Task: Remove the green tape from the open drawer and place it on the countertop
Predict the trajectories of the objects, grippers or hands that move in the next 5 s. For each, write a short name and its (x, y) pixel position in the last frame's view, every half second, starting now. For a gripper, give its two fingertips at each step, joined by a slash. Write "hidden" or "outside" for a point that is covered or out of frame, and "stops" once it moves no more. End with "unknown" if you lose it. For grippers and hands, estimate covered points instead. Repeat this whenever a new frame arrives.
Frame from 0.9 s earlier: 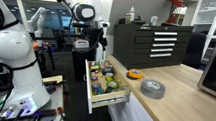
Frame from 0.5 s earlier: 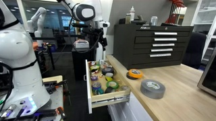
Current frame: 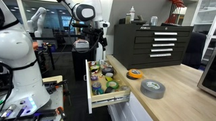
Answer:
gripper: (104, 50)/(98, 48) (104, 54)/(98, 51) (106, 62)/(99, 59) (105, 67)/(99, 64) (103, 69)/(97, 66) (102, 74)/(95, 71) (104, 80)/(97, 77) (110, 82)/(102, 79) (112, 84)/(104, 81) (112, 84)/(107, 82) (110, 83)/(109, 82)

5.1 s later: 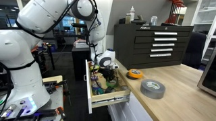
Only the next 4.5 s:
green tape roll: (112, 84) (106, 78) (110, 74) (115, 70) (120, 66) (131, 68) (141, 74) (145, 77) (145, 79) (145, 81)
gripper: (109, 83)/(107, 82) (103, 78)/(101, 77) (102, 70)/(100, 69) (107, 65)/(105, 64) (116, 65)/(114, 65) (127, 67)/(124, 66) (137, 72)/(135, 71) (142, 79)/(139, 77) (142, 80)/(137, 77) (142, 73)/(133, 69)

